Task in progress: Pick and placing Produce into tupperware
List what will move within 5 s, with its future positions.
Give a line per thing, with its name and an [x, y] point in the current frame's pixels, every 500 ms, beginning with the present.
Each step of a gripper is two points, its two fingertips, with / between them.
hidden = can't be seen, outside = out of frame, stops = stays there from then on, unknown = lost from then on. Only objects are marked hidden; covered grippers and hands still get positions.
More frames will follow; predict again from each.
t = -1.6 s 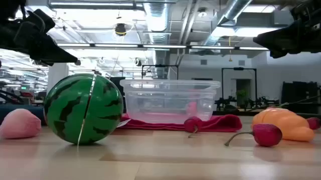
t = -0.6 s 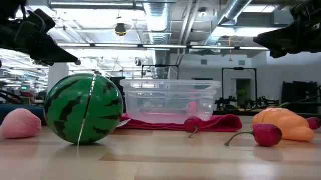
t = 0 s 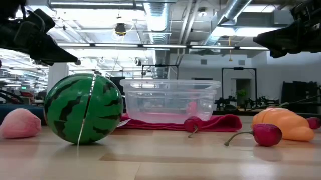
robot's left gripper: [76, 62]/[76, 62] [76, 62]/[76, 62] [76, 62]/[76, 62] [76, 62]/[76, 62] [76, 61]/[76, 61] [78, 57]/[78, 57] [81, 45]/[81, 45] [83, 33]/[83, 33] stops
robot's right gripper: [257, 38]/[253, 41] [257, 38]/[253, 41] [257, 38]/[253, 41] [257, 38]/[253, 41] [257, 38]/[253, 41] [258, 36]/[254, 41] [266, 45]/[262, 53] [271, 48]/[268, 55] [292, 63]/[289, 67] [299, 95]/[292, 95] [298, 112]/[287, 110]

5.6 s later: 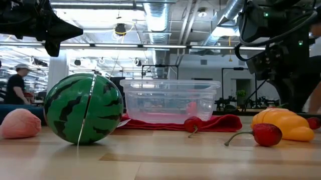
robot's right gripper: [297, 112]/[290, 111] [287, 105]/[281, 104] [288, 105]/[282, 105] [289, 106]/[283, 105] [289, 106]/[284, 105] [290, 106]/[285, 105] [297, 113]/[295, 112] [296, 113]/[295, 112] [297, 112]/[295, 112] [297, 113]/[287, 111] [296, 113]/[291, 112]

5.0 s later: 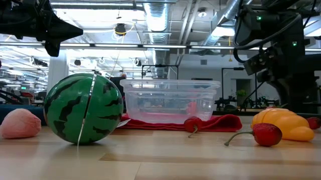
red toy strawberry: [272, 115] [260, 103] [246, 91] [221, 85] [197, 78] [180, 93] [169, 110] [172, 110] stops
robot's left gripper: [83, 33]/[83, 33] [83, 33]/[83, 33] [83, 34]/[83, 34] [83, 34]/[83, 34] [83, 35]/[83, 35] [83, 36]/[83, 36] [83, 37]/[83, 37] [83, 37]/[83, 37] [83, 37]/[83, 37] [79, 31]/[79, 31] [93, 32]/[93, 32]
robot's right gripper: [296, 113]/[291, 112] [288, 107]/[288, 107] [262, 79]/[262, 79] [234, 60]/[234, 60] [213, 67]/[213, 67] [188, 82]/[188, 82] [189, 75]/[187, 76] [224, 33]/[220, 37] [274, 59]/[259, 65] [259, 81]/[247, 85] [240, 54]/[231, 61]

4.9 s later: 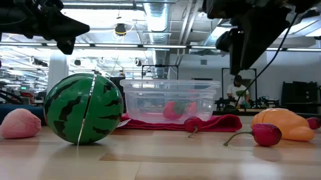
robot's left gripper: [91, 30]/[91, 30] [96, 32]/[96, 32] [99, 38]/[99, 38] [98, 43]/[98, 43] [98, 43]/[98, 43] [97, 48]/[97, 48] [97, 51]/[97, 51] [96, 51]/[96, 51] [96, 53]/[96, 53] stops
robot's right gripper: [243, 67]/[233, 73] [235, 17]/[230, 24] [221, 40]/[226, 43] [202, 67]/[208, 69] [184, 80]/[198, 83] [187, 93]/[202, 94] [186, 97]/[201, 98] [184, 101]/[200, 103] [184, 108]/[199, 110] stops

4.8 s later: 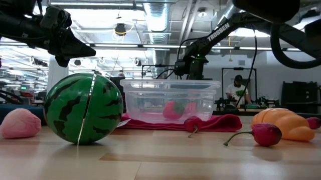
red toy apple: [191, 109] [191, 109] [190, 109] [190, 109] [184, 99] [171, 83] [164, 69] [168, 69] [176, 79] [178, 84] [170, 105]
robot's right gripper: [184, 108]/[197, 110] [184, 108]/[196, 110] [183, 108]/[195, 110] [183, 107]/[195, 109] [178, 95]/[190, 98] [169, 77]/[180, 82] [163, 62]/[172, 71] [168, 62]/[176, 71] [182, 82]/[188, 86] [184, 79]/[186, 86] [181, 84]/[187, 86]

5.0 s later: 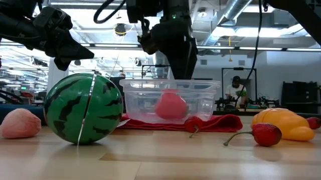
robot's left gripper: [94, 56]/[94, 56] [93, 57]/[93, 57] [89, 31]/[89, 31] [74, 5]/[74, 5] [74, 11]/[74, 11] [71, 9]/[71, 9] [69, 5]/[69, 5] [80, 25]/[80, 25] [88, 40]/[88, 40] [88, 43]/[88, 43] [85, 61]/[85, 61]
robot's right gripper: [181, 84]/[187, 86] [167, 43]/[175, 54] outside/[176, 8] outside outside [259, 9]/[245, 41] [289, 46]/[268, 76] [267, 78]/[259, 88] [275, 90]/[270, 97] [286, 91]/[277, 98] [296, 118]/[281, 117]

